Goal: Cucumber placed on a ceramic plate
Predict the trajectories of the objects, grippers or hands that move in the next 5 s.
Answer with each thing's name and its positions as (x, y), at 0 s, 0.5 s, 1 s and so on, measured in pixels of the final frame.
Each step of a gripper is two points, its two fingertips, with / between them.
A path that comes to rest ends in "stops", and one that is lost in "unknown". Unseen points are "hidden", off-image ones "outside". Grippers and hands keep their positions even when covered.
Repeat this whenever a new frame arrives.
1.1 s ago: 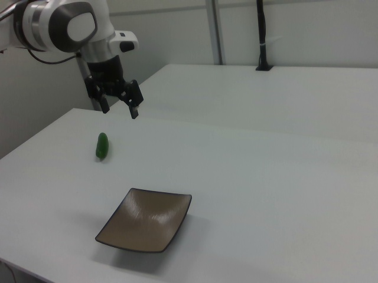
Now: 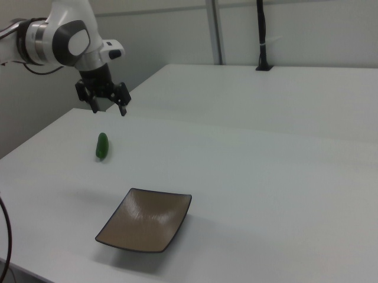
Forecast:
green cucumber: (102, 146) (102, 146) (102, 146) (102, 146) (102, 146) (102, 146) (101, 145) (100, 144) (98, 140) (96, 130) (93, 121)
gripper: (124, 114)/(99, 112) (116, 101)/(92, 101) (114, 107)/(92, 108) (115, 122)/(93, 123) (117, 134)/(96, 136) (114, 143)/(93, 145) (109, 148)/(96, 151) (107, 149)/(98, 151) (105, 138)/(95, 140) (103, 123)/(93, 125) (100, 124)/(89, 124)

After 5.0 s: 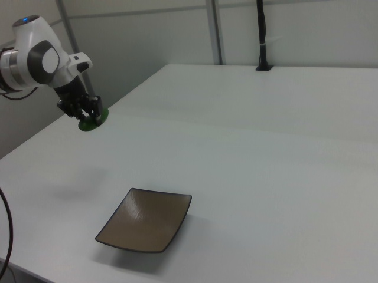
green cucumber: (93, 120) (104, 144) (115, 167) (126, 189) (134, 204) (143, 219) (145, 223) (143, 222) (141, 222) (138, 221) (137, 221)
gripper: (100, 124)/(89, 125) (107, 143)/(95, 143) (118, 171)/(107, 170) (130, 195)/(118, 193) (132, 204)/(120, 202) (137, 203)/(116, 198) (139, 189)/(115, 184) (135, 145)/(111, 142) (126, 120)/(102, 117) (142, 115)/(119, 108) (155, 113)/(132, 107)

